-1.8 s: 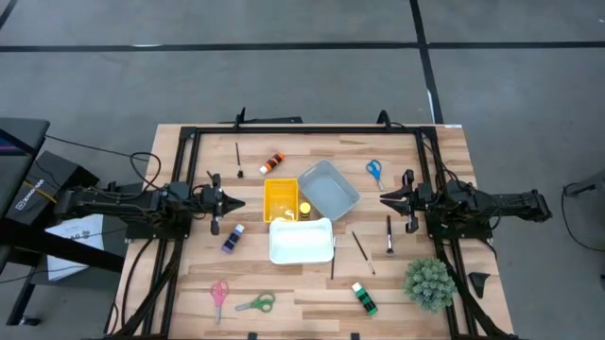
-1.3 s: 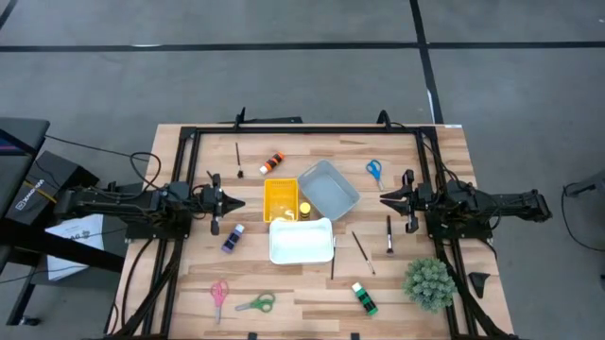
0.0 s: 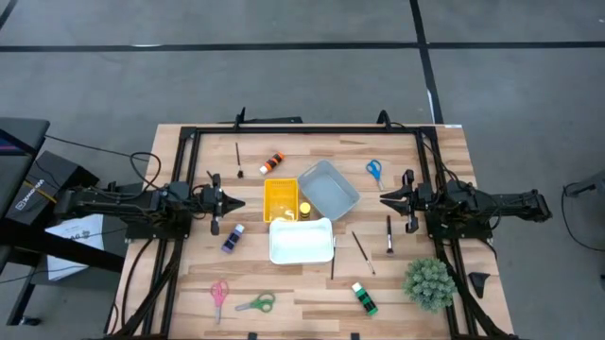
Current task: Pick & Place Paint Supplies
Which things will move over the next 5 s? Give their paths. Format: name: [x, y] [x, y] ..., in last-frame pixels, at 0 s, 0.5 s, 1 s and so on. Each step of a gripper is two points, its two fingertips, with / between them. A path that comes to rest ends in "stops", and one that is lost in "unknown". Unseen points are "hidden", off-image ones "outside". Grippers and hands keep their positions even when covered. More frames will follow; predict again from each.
robot's left gripper: [245, 204]/[245, 204] [245, 204]/[245, 204] [245, 204]/[245, 204] [245, 204]/[245, 204] [245, 204]/[245, 204] [239, 194]/[239, 194] [179, 150]/[178, 150] [151, 140]/[151, 140] [187, 116]/[188, 123] [214, 101]/[224, 115] [238, 160]/[243, 174]
robot's right gripper: [380, 200]/[380, 196] [380, 200]/[380, 196] [380, 200]/[380, 196] [380, 200]/[380, 196] [380, 200]/[380, 196] [380, 199]/[380, 195] [405, 164]/[404, 163] [457, 142]/[454, 140] [467, 128]/[465, 127] [466, 123]/[463, 119] [436, 118]/[434, 106]

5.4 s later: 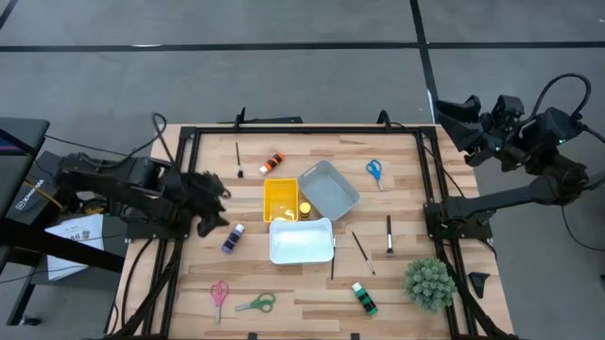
purple paint bottle: [233, 239] [233, 239] [233, 239] [233, 239] [233, 239] [239, 222] [246, 205] [252, 188] [257, 204] [261, 217] [259, 218]
robot's left gripper: [225, 212]/[229, 225] [217, 235]/[224, 246] [215, 246]/[225, 256] [220, 245]/[231, 254] [227, 249]/[233, 254] [231, 249]/[236, 254] [244, 229]/[246, 233] [254, 204]/[251, 208] [259, 229]/[252, 232] [257, 232]/[249, 236] [256, 233]/[249, 236]
robot's right gripper: [436, 116]/[433, 104] [435, 117]/[432, 105] [435, 117]/[433, 105] [437, 116]/[435, 105] [450, 113]/[446, 101] [450, 113]/[446, 101] [404, 125]/[404, 113] [355, 152]/[347, 138] [314, 172]/[301, 163] [293, 197]/[279, 193] [280, 197]/[269, 190]

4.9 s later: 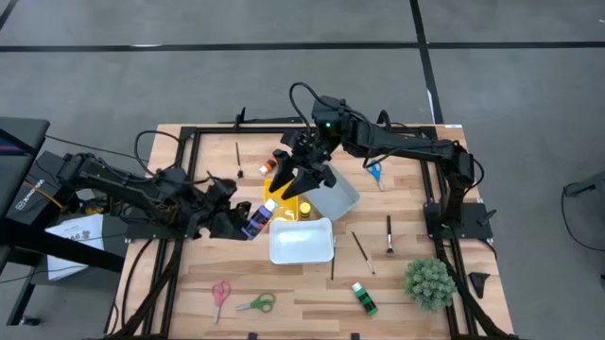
purple paint bottle: [259, 219] [261, 214] [263, 210] [266, 204] [268, 199] [279, 190] [282, 153] [267, 133] [270, 182] hidden hidden
robot's left gripper: [256, 234]/[249, 237] [260, 228]/[253, 231] [260, 228]/[253, 230] [260, 228]/[253, 231] [249, 254]/[239, 257] [248, 262]/[244, 265] [224, 260]/[226, 265] [226, 255]/[228, 260] [227, 246]/[230, 252] stops
robot's right gripper: [282, 197]/[271, 191] [277, 205]/[267, 197] [274, 204]/[266, 197] [272, 202]/[268, 198] [280, 189]/[277, 185] [285, 181]/[285, 176] [290, 145]/[292, 140] [274, 129]/[276, 125] [272, 178]/[274, 173] [274, 192]/[276, 186] [280, 193]/[282, 187]

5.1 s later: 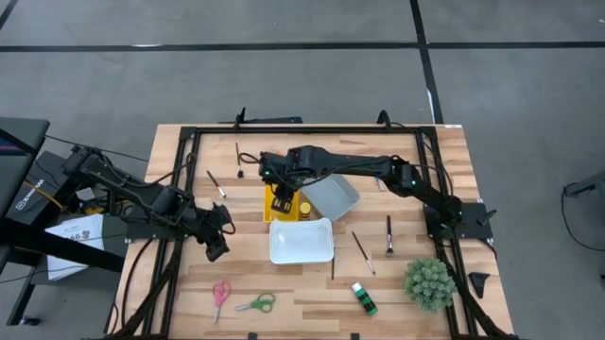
robot's right gripper: [281, 194]/[283, 188] [281, 191]/[282, 185] [281, 191]/[281, 185] [282, 188]/[282, 182] [284, 193]/[285, 186] [286, 190]/[287, 184] [285, 192]/[286, 184] [283, 194]/[286, 183] [284, 191]/[288, 181] [303, 200]/[304, 189] [314, 215]/[313, 203]

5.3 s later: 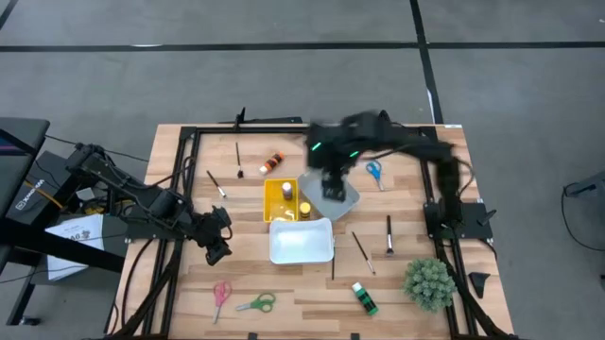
yellow paint bottle: [305, 212] [305, 212] [305, 212] [305, 212] [305, 212] [305, 212] [305, 212] [305, 212] [305, 212] [304, 203] [303, 188]
robot's right gripper: [323, 187]/[324, 174] [335, 183]/[337, 171] [310, 205]/[309, 195] [301, 208]/[302, 195] [304, 215]/[303, 200] [303, 211]/[303, 196] [300, 217]/[300, 202] [303, 217]/[303, 202] [304, 216]/[304, 204] [304, 210]/[305, 203] [305, 191]/[307, 182]

